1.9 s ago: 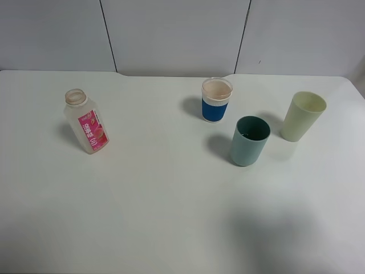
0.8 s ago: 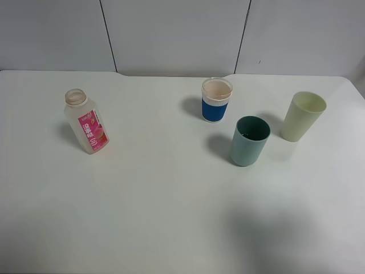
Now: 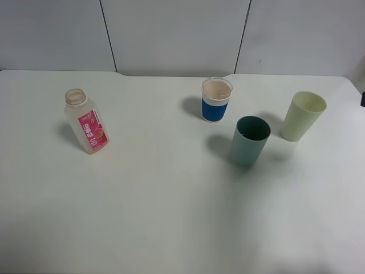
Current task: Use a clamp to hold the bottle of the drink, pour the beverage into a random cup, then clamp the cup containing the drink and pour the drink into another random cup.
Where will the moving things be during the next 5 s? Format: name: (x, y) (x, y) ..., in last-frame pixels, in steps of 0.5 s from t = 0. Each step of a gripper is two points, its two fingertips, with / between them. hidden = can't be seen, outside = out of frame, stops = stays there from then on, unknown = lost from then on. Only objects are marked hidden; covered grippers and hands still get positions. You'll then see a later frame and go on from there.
black robot gripper: (362, 104)/(363, 94) (282, 106)/(282, 98) (252, 98)/(252, 90) (251, 96)/(251, 88) (253, 121)/(254, 113) (258, 157)/(259, 151) (253, 171)/(260, 165) (243, 171)/(260, 167) (233, 166)/(266, 153) (223, 153)/(259, 141) (221, 153)/(258, 139)

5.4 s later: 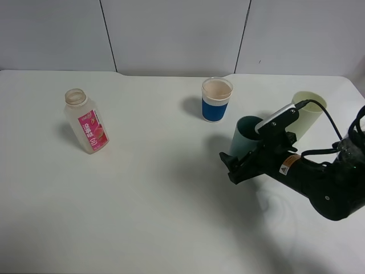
teal cup: (249, 141) (244, 141) (244, 142) (254, 110) (262, 91) (251, 73) (233, 72) (201, 81) (197, 76) (201, 69) (201, 67)
black robot gripper: (220, 155)/(258, 138) (225, 152)/(254, 139) (224, 152)/(253, 140) (229, 122)/(260, 110) (233, 104)/(262, 92) (224, 86)/(250, 74) (207, 83)/(232, 71) (178, 91)/(200, 78) (174, 82)/(197, 76) (178, 70)/(201, 72) (178, 65)/(202, 72)

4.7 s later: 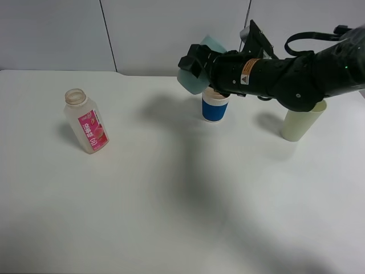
teal cup: (202, 65) (200, 68) (199, 62) (200, 62) (201, 57) (198, 65) (198, 63) (197, 59) (195, 54) (195, 46) (197, 38)
black robot gripper: (179, 64)/(203, 70) (177, 67)/(201, 73) (176, 57)/(200, 69) (176, 58)/(200, 68) (178, 51)/(201, 65) (176, 57)/(197, 73) (177, 49)/(196, 72) (176, 42)/(193, 70) (176, 34)/(190, 65) (179, 25)/(189, 58) (183, 14)/(189, 52)

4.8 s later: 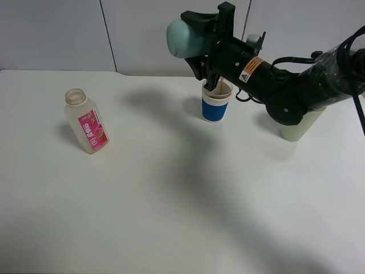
teal cup: (196, 39) (198, 36) (200, 35) (200, 44) (199, 54) (216, 28) (197, 31) (192, 53) (191, 91) (184, 117) (181, 131)
black robot gripper: (182, 15)/(188, 53) (186, 11)/(189, 50) (188, 10)/(190, 49) (182, 29)/(195, 54) (176, 49)/(200, 60) (188, 34)/(216, 28) (170, 49)/(205, 38) (165, 74)/(202, 61) (167, 108)/(201, 95) (164, 132)/(196, 118) (162, 144)/(194, 130)

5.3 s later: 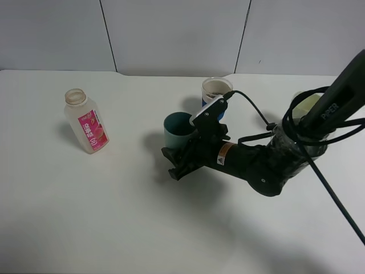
black robot gripper: (162, 150)/(193, 136) (162, 150)/(194, 136) (159, 151)/(196, 135) (157, 145)/(198, 125) (195, 117)/(230, 97) (268, 76)/(298, 58) (336, 39)/(360, 23) outside outside outside outside

